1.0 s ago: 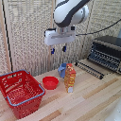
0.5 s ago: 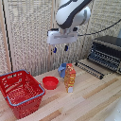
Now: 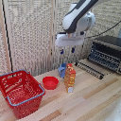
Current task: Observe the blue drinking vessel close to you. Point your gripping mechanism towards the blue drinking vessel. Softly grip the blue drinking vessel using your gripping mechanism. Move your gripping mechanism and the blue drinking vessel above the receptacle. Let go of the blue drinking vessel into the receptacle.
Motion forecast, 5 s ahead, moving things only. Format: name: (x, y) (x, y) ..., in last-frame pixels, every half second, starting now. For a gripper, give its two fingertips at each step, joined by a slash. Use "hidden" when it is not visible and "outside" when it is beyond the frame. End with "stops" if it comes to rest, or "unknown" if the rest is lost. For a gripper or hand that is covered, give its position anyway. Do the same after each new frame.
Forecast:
blue mug: (64, 71) (64, 71) (64, 70) (64, 70) (64, 69) (64, 61) (62, 50) (55, 42) (43, 42) (29, 56) (20, 76)
gripper: (72, 52)/(63, 53) (77, 59)/(67, 60) (76, 68)/(67, 69) (75, 70)/(69, 71) (71, 69)/(71, 69) (72, 61)/(72, 61) (70, 48)/(70, 48) (62, 40)/(62, 40) (51, 39)/(50, 39) (37, 49)/(36, 49) (24, 76)/(23, 76)

